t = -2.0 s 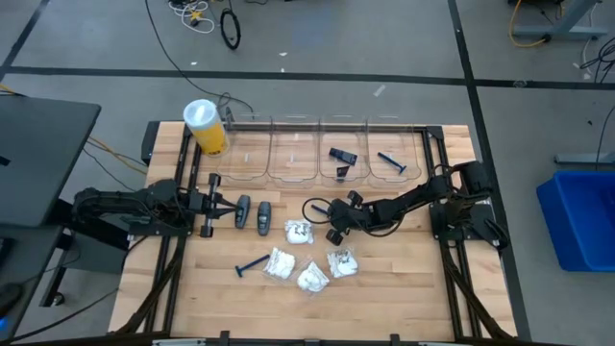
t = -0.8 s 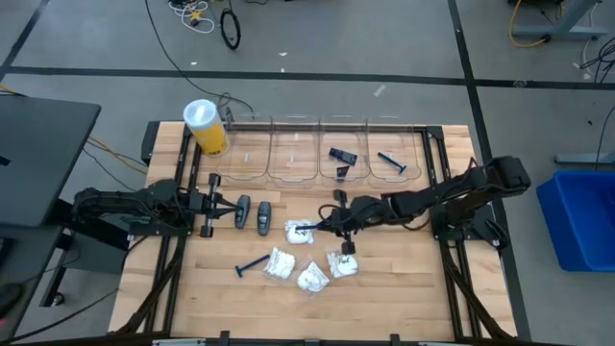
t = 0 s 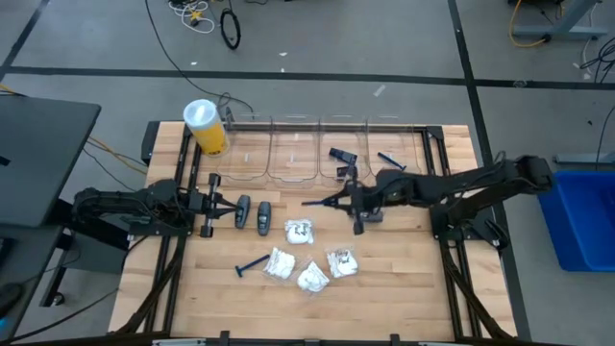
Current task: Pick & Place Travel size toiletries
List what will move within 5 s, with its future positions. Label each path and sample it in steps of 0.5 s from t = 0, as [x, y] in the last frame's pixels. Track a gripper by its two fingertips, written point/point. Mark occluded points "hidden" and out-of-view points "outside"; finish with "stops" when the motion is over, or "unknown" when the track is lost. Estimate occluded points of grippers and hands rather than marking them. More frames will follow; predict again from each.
blue disposable razor: [317, 203] [327, 166] [353, 146] [379, 138] [389, 138] [390, 143] [390, 148] [389, 149] hidden [387, 149] [387, 149]
robot's right gripper: [324, 204]/[323, 200] [333, 170]/[334, 166] [361, 150]/[363, 148] [379, 143]/[382, 142] [393, 146]/[396, 145] [392, 152]/[395, 151] [389, 154]/[394, 152] [382, 154]/[390, 150] [365, 162]/[371, 149] [359, 187]/[361, 168] [356, 207]/[357, 188]

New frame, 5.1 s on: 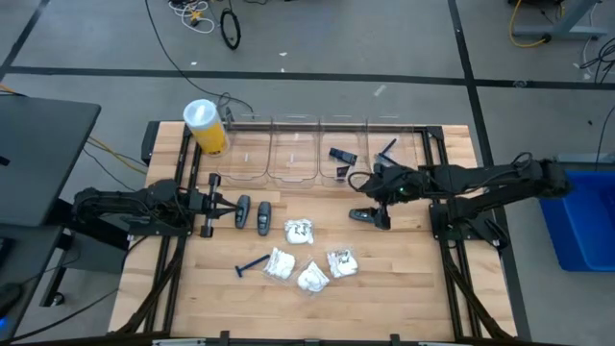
robot's right gripper: [356, 211]/[357, 191] [357, 222]/[356, 203] [364, 213]/[360, 198] [359, 212]/[356, 202] [359, 207]/[354, 193] [358, 213]/[351, 198] [352, 217]/[346, 201] [351, 206]/[345, 189] [346, 206]/[342, 188] [365, 226]/[359, 209] [372, 230]/[366, 214]

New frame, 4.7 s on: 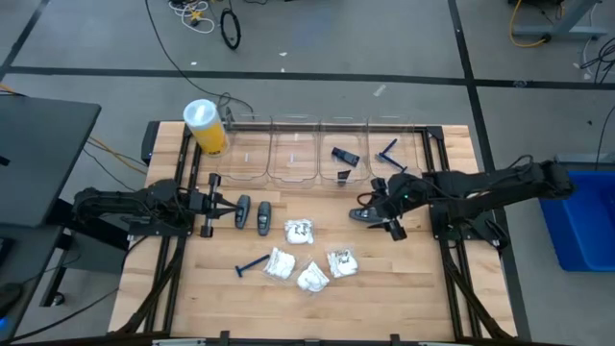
dark grey toiletry bottle: [366, 215] [366, 215] [366, 215] [366, 215] [366, 215] [366, 215] [366, 215] [366, 215] [357, 214] [345, 210] [334, 200]
robot's right gripper: [367, 228]/[362, 211] [373, 231]/[368, 214] [375, 229]/[371, 213] [373, 225]/[372, 208] [373, 224]/[373, 206] [374, 226]/[374, 209] [375, 226]/[375, 211] [375, 225]/[375, 212] [369, 226]/[368, 214] [355, 219]/[354, 206] [343, 210]/[342, 196]

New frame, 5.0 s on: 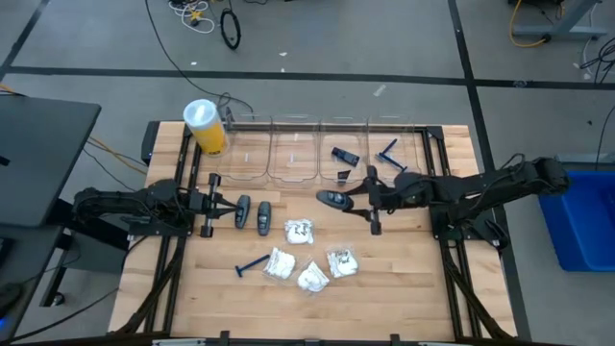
dark grey toiletry bottle: [334, 200] [334, 192] [333, 186] [332, 180] stops
robot's left gripper: [240, 208]/[240, 209] [240, 208]/[240, 209] [240, 208]/[240, 209] [241, 207]/[240, 209] [232, 219]/[232, 221] [232, 190]/[232, 192] [229, 180]/[229, 182] [244, 178]/[244, 180] [251, 171]/[251, 172] [274, 169]/[274, 171] [302, 174]/[303, 178]
robot's right gripper: [343, 210]/[342, 196] [340, 206]/[340, 191] [338, 199]/[339, 184] [338, 192]/[339, 178] stops

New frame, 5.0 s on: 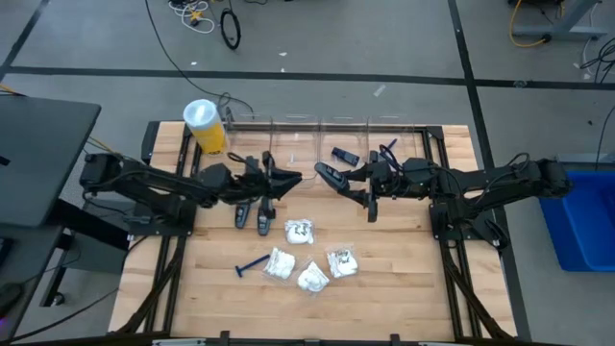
robot's left gripper: [302, 174]/[303, 178] [313, 164]/[315, 181] [312, 159]/[315, 178] [313, 152]/[317, 171] [317, 151]/[322, 170] [319, 153]/[323, 172] [338, 161]/[341, 181] stops

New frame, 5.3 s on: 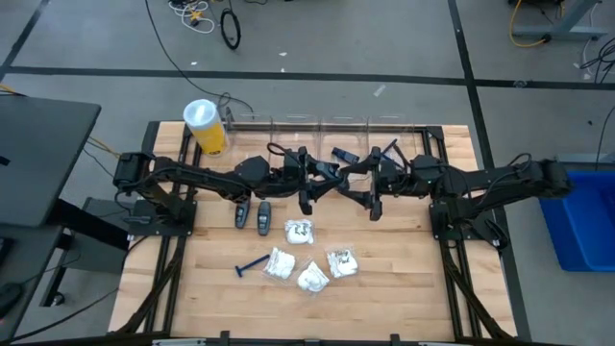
dark grey toiletry bottle: [332, 174] [326, 172] [316, 166] [305, 158] [294, 150] [290, 150] [291, 152] [292, 152] [295, 153] [301, 153] [304, 153]
robot's left gripper: [339, 165]/[340, 178] [332, 161]/[335, 175] [326, 160]/[329, 173] [317, 145]/[322, 157] [299, 139]/[306, 148] [295, 145]/[303, 154] [295, 150]/[303, 158] [294, 150]/[303, 159] [294, 150]/[303, 159] [297, 154]/[303, 160] [312, 157]/[313, 159]
robot's right gripper: [339, 191]/[340, 169] [353, 190]/[354, 171] [355, 193]/[355, 183] [356, 192]/[356, 187] [358, 191]/[359, 187] stops

